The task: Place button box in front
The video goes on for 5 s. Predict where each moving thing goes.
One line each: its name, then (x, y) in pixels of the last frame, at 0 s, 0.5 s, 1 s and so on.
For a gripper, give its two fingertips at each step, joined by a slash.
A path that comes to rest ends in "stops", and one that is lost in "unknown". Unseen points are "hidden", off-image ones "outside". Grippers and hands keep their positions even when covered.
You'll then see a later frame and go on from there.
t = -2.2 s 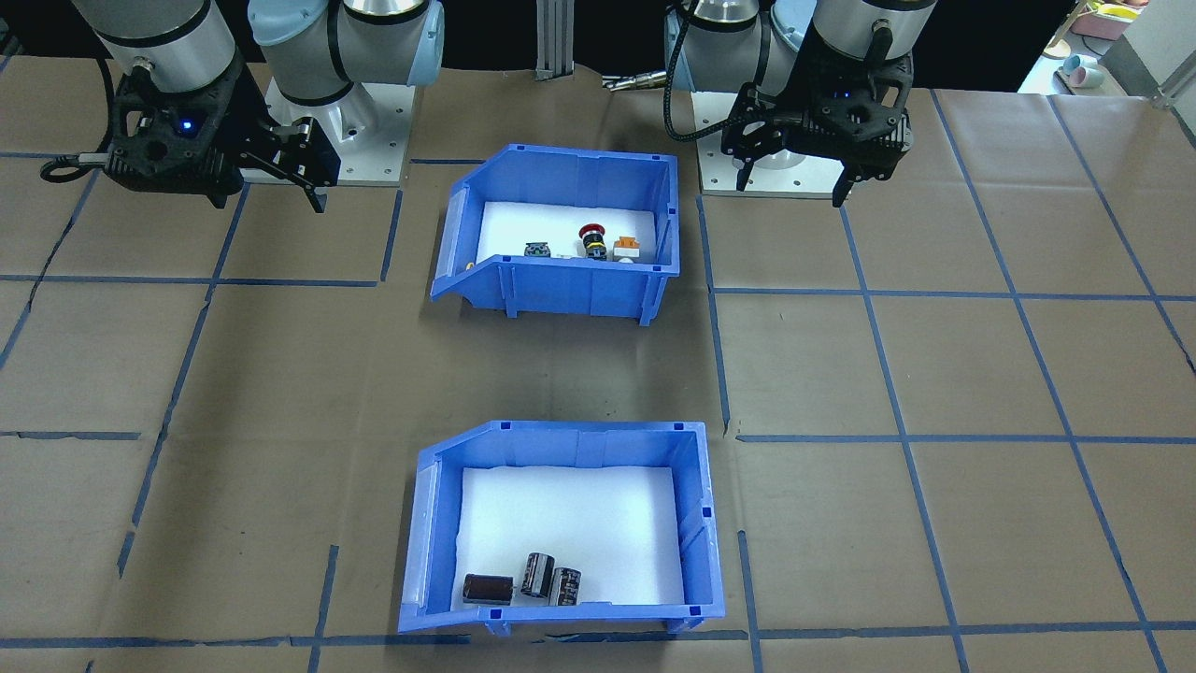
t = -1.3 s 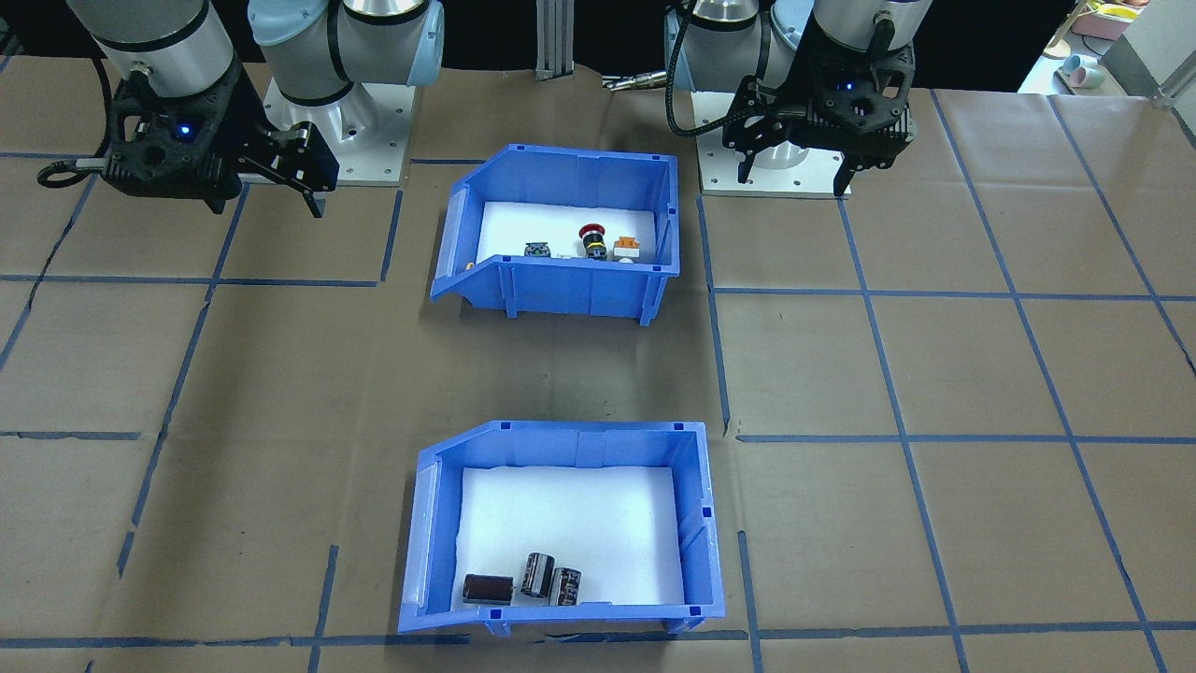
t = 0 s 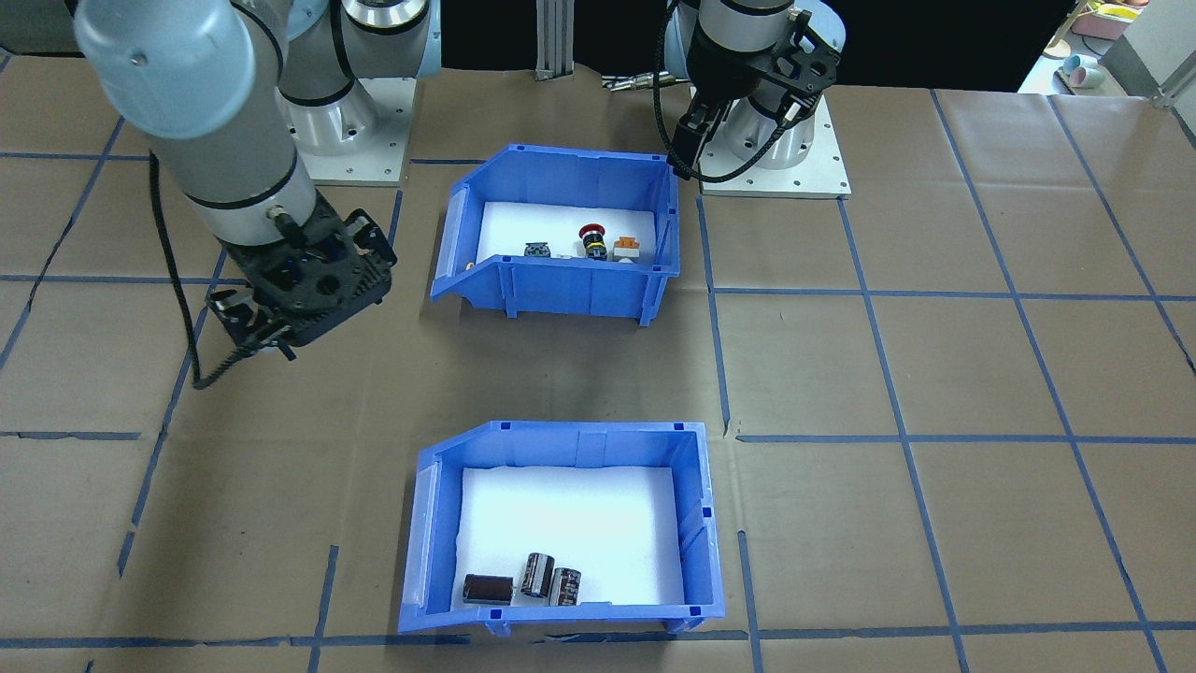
blue bin with push buttons: (561, 234) (561, 234) (561, 234) (561, 234) (561, 234) (561, 234) (561, 234) (562, 234) (582, 244) (597, 325) (579, 393)
blue bin with black capacitors: (562, 529) (562, 529) (562, 529) (562, 529) (562, 529) (541, 544) (515, 562) (480, 581) (272, 616) (136, 572) (119, 509)
robot's left gripper: (717, 120)/(683, 174) (646, 115)/(638, 171) (618, 115)/(616, 168) (602, 115)/(600, 165) (593, 123)/(593, 170) (592, 139)/(593, 182) (585, 174)/(585, 187) (585, 180)/(585, 180) (598, 185)/(598, 185) (617, 248)/(617, 248) (585, 357)/(585, 358)
robot's right gripper: (372, 298)/(291, 349) (477, 309)/(436, 378) (546, 333)/(539, 406) (600, 377)/(605, 450) (602, 411)/(605, 460) (597, 439)/(598, 448) (588, 451)/(588, 459) (526, 484)/(526, 493) (325, 520)/(323, 530) (167, 482)/(164, 491) (116, 396)/(114, 405)

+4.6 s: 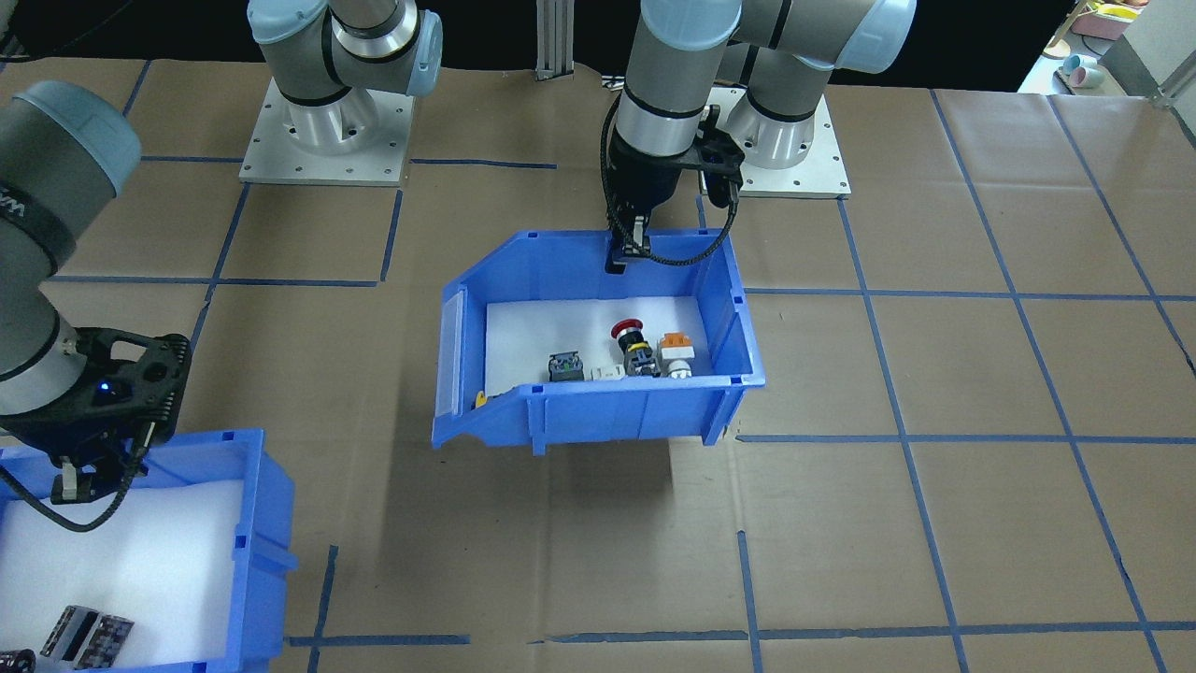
blue bin with push buttons: (600, 340) (574, 405) (548, 470) (534, 505) stops
blue bin with black capacitors: (112, 563) (121, 497) (130, 431) (143, 388) (159, 368) (201, 342) (264, 311) (327, 280) (385, 272) (441, 270) (484, 272)
robot's left gripper: (614, 265)/(614, 265) (579, 376)/(579, 377) (564, 419)/(563, 425) (562, 421)/(560, 442) (570, 402)/(563, 467) (579, 392)/(566, 457) (642, 328)/(613, 392) (770, 247)/(709, 292) (868, 187)/(783, 203) (917, 152)/(826, 148) (924, 153)/(833, 143)
robot's right gripper: (150, 468)/(148, 478) (116, 382)/(113, 390) (145, 334)/(142, 343) (173, 310)/(170, 318) (187, 290)/(184, 298) (238, 255)/(236, 262) (300, 223)/(297, 230) (361, 208)/(359, 216) (419, 192)/(418, 199) (466, 196)/(465, 202) (515, 208)/(515, 215)

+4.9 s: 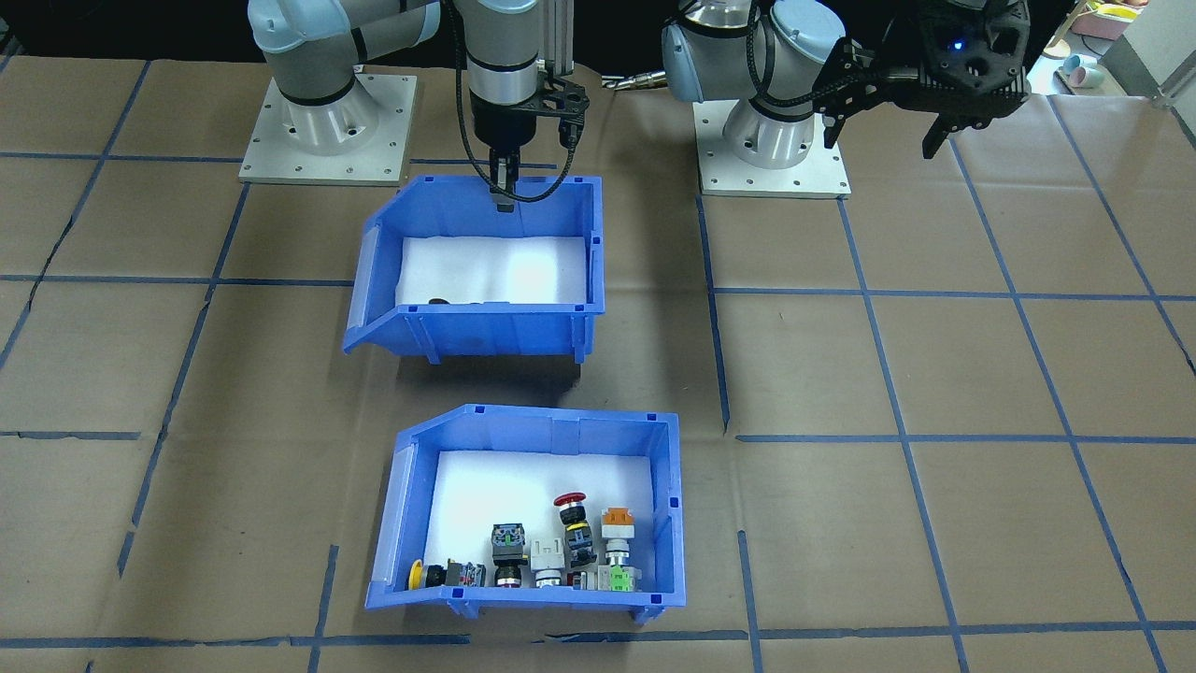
robot's left gripper: (924, 152)/(833, 143) (924, 157)/(833, 146) (906, 170)/(815, 156) (849, 174)/(761, 152) (831, 177)/(746, 153) stops
robot's right gripper: (505, 205)/(505, 211) (523, 218)/(523, 229) (518, 199)/(516, 244) (527, 196)/(523, 242) (508, 199)/(494, 249) (422, 235)/(382, 288) (329, 268)/(258, 317) (310, 304)/(210, 332) (284, 269)/(184, 274) (289, 241)/(196, 233) (298, 239)/(206, 229)

